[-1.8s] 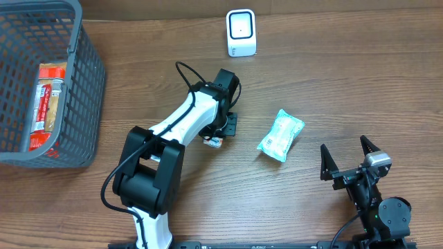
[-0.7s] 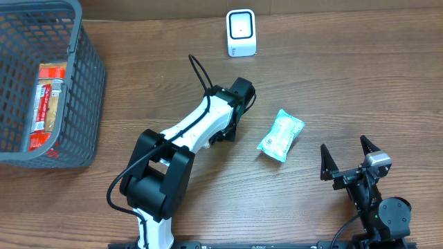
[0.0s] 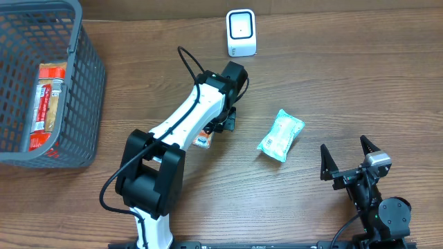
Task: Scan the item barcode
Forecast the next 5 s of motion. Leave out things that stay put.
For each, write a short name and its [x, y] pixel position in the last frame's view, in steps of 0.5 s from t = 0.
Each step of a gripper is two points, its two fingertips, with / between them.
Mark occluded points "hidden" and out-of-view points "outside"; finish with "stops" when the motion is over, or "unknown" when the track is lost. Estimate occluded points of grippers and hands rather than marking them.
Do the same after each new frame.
robot's left gripper: [214, 128]/[214, 128] [213, 137]/[213, 137] [218, 139]/[218, 139] [220, 139]/[220, 139] [214, 131]/[214, 131] [210, 133]/[210, 133] [211, 132]/[211, 132] [212, 137]/[212, 137] [214, 137]/[214, 137] [224, 139]/[224, 139] [225, 141]/[225, 141]

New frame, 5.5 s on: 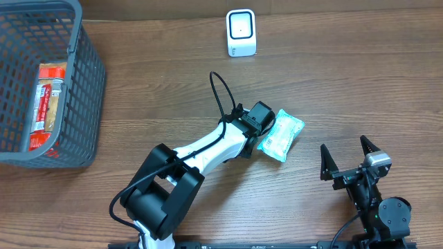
robot's left gripper: [229, 144]/[230, 144] [229, 145]/[232, 146] [237, 128]/[242, 130] [215, 120]/[248, 129] [214, 131]/[239, 138] [218, 142]/[235, 147] [221, 141]/[232, 144] [224, 138]/[233, 141] [220, 128]/[240, 133] [228, 91]/[258, 97] [251, 119]/[280, 128]

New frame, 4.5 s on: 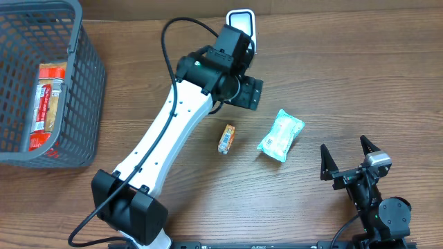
teal wipes pouch: [281, 135] [281, 135] [281, 134] [280, 134] [282, 132] [264, 124] [252, 134] [253, 138] [253, 142] [257, 147] [254, 148]
white jar with green lid: hidden hidden hidden hidden hidden [278, 141] [278, 141] [278, 141] [280, 142] [287, 145] [287, 145]
robot's left gripper: [228, 91]/[258, 97] [251, 119]/[280, 128] [258, 131]/[280, 138] [265, 134]/[280, 138] [274, 135]/[274, 135] [251, 118]/[251, 118] [247, 136]/[247, 136] [248, 143]/[248, 143] [249, 145]/[249, 145] [254, 149]/[255, 149] [242, 150]/[254, 150]

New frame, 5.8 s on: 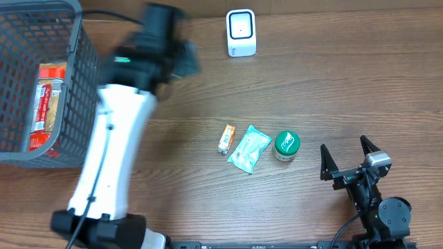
long orange spaghetti pack: [47, 108] [47, 108] [47, 108] [47, 108] [47, 108] [46, 101] [23, 77] [30, 69] [105, 90] [160, 114] [180, 131]
robot's left gripper: [163, 64]/[187, 56] [12, 93]/[38, 59] [2, 107]/[34, 83] [29, 119]/[60, 105] [39, 123]/[64, 110] [50, 113]/[52, 112] [44, 107]/[46, 106] outside/[0, 60] [105, 91]/[108, 89] [174, 131]/[177, 130] [188, 142]/[190, 142]

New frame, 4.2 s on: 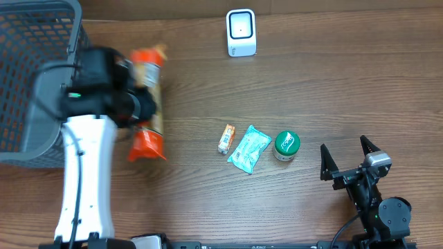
long orange spaghetti pack: [147, 103] [168, 121] [188, 138] [192, 142] stops
robot's left gripper: [145, 107]/[147, 106] [183, 136]/[185, 136] [180, 143]/[198, 141] [178, 143]/[201, 140] [141, 115]/[168, 106] [118, 125]/[148, 110] stops
robot's right gripper: [324, 146]/[360, 137] [324, 146]/[360, 137] [324, 146]/[361, 137] [324, 146]/[361, 137] [324, 146]/[361, 137] [324, 146]/[361, 137] [324, 146]/[360, 137] [335, 151]/[371, 149] [342, 129]/[380, 135] [319, 127]/[345, 136] [296, 128]/[328, 140]

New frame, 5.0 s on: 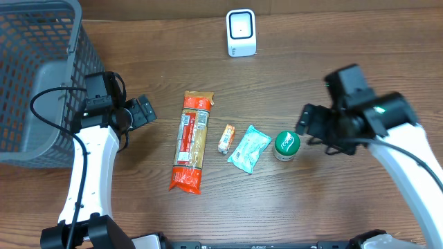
robot's right gripper: [296, 128]/[328, 140] [279, 133]/[312, 145] [276, 133]/[308, 145] [268, 135]/[300, 146] [269, 135]/[299, 146] [273, 138]/[299, 150] [280, 145]/[301, 148] [277, 147]/[307, 149] [278, 148]/[305, 150] [285, 151]/[306, 152] [277, 136]/[295, 145]

